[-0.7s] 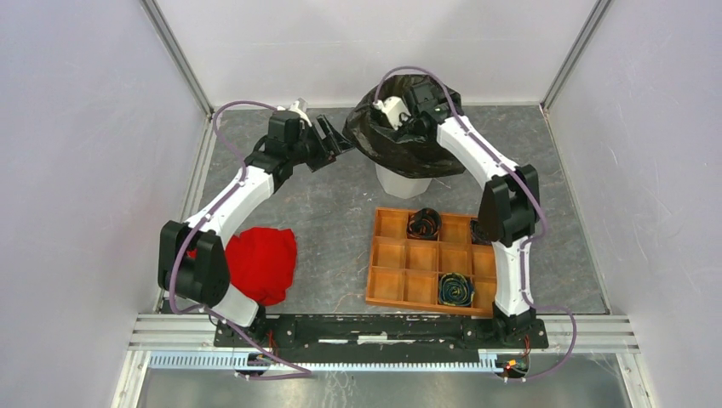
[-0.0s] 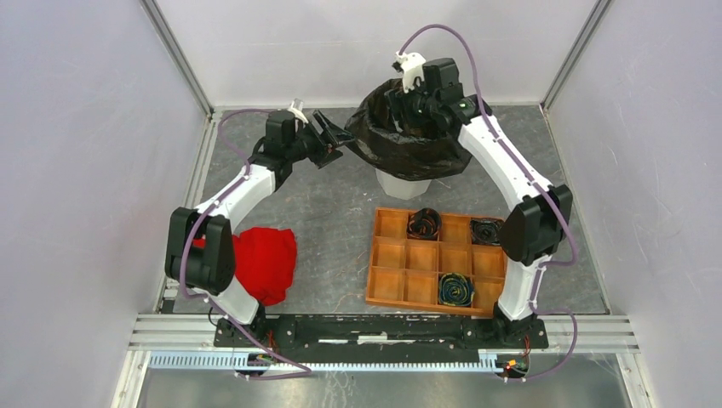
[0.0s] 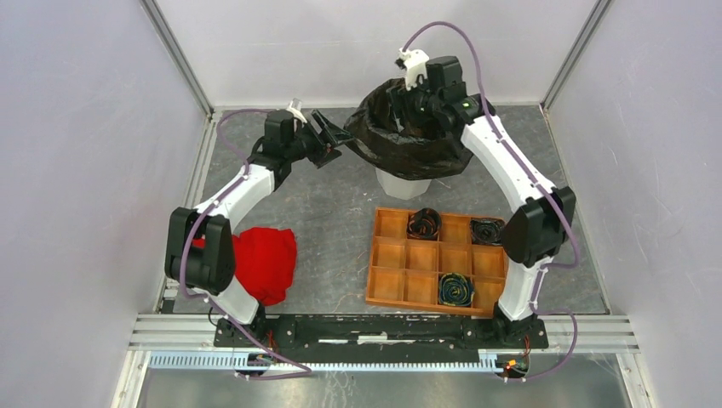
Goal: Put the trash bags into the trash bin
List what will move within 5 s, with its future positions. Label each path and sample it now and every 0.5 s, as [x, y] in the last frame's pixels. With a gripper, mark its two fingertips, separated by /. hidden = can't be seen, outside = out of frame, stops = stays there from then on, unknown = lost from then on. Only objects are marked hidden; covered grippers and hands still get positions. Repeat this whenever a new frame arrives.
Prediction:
white bin lined with a black trash bag: [406, 133] [406, 133] [406, 133] [416, 129] [426, 125] [426, 125] [426, 125] [463, 122] [507, 119] [514, 119] [514, 119]
robot's left gripper: [340, 151]/[353, 137] [323, 158]/[335, 141] [321, 142]/[331, 130] [365, 159]/[374, 149] [377, 155]/[389, 143] [338, 153]/[355, 138] [368, 176]/[381, 164] [421, 154]/[434, 142] [460, 156]/[468, 139] [390, 126]/[404, 108] [303, 131]/[328, 130]
robot's right gripper: [390, 119]/[410, 108] [467, 99]/[498, 95] [481, 148]/[497, 152] [450, 148]/[462, 153] [476, 148]/[491, 156] [512, 140]/[541, 148] [500, 122]/[533, 122] [479, 118]/[510, 111] [472, 120]/[506, 111] [471, 149]/[504, 143] [466, 166]/[497, 151]

